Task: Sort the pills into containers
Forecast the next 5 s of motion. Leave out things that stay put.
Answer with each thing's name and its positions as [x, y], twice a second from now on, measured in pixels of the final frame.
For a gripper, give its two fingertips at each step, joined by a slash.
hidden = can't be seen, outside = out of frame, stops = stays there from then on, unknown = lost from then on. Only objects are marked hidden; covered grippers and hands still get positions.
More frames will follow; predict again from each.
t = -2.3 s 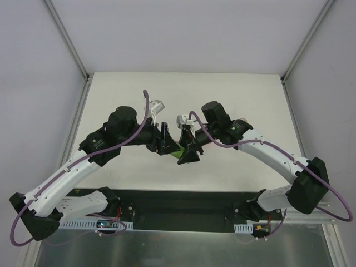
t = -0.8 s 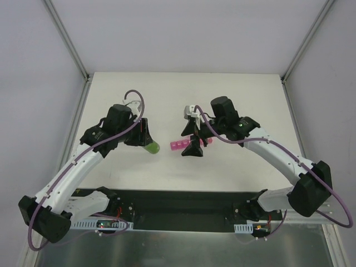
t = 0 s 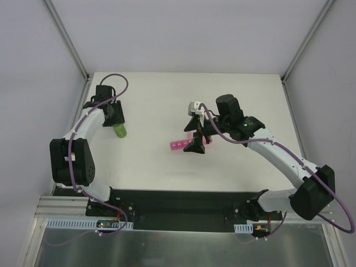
robot's left gripper: [113, 124]/[122, 122] [106, 119]/[124, 115] [124, 126]/[140, 128] [138, 142]/[149, 144] [151, 147]/[160, 149] [173, 139]/[178, 139] [178, 142]/[181, 142] stops
robot's right gripper: [184, 150]/[184, 131] [185, 147]/[186, 129] [188, 125]/[190, 122] [188, 124]/[189, 124] [189, 128]/[190, 128] [188, 129]/[189, 128] [188, 129]/[188, 128] [188, 130]/[188, 130] [187, 129]/[188, 129] [187, 128]/[188, 127] [188, 131]/[189, 130]

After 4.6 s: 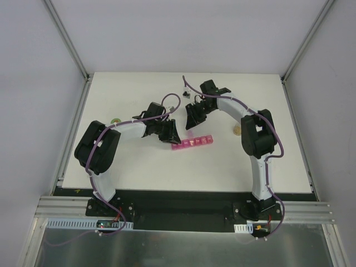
robot's right gripper: [187, 129]/[189, 128] [188, 132]/[189, 131] [189, 136]/[191, 134] [189, 137]/[192, 136] [189, 134]/[193, 130] [190, 136]/[194, 131] [190, 140]/[192, 138] [190, 142]/[192, 140] [191, 144]/[192, 142] [192, 146]/[193, 146] [193, 148]/[194, 148]

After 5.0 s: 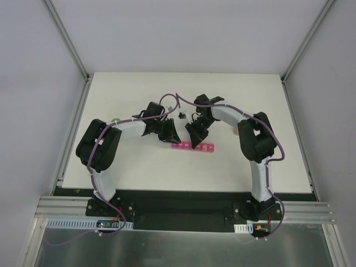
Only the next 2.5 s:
pink weekly pill organizer: [192, 146] [192, 140] [191, 134] [190, 130] stops
robot's left gripper: [178, 142]/[180, 141] [176, 144]/[178, 144] [175, 145]/[177, 145] [145, 114]/[161, 117] [118, 124]/[138, 131] [116, 137]/[136, 143]
robot's right gripper: [193, 148]/[193, 148] [195, 148]/[195, 148] [195, 139]/[195, 139] [212, 123]/[223, 109] [243, 108]/[265, 103] [251, 118]/[273, 115]

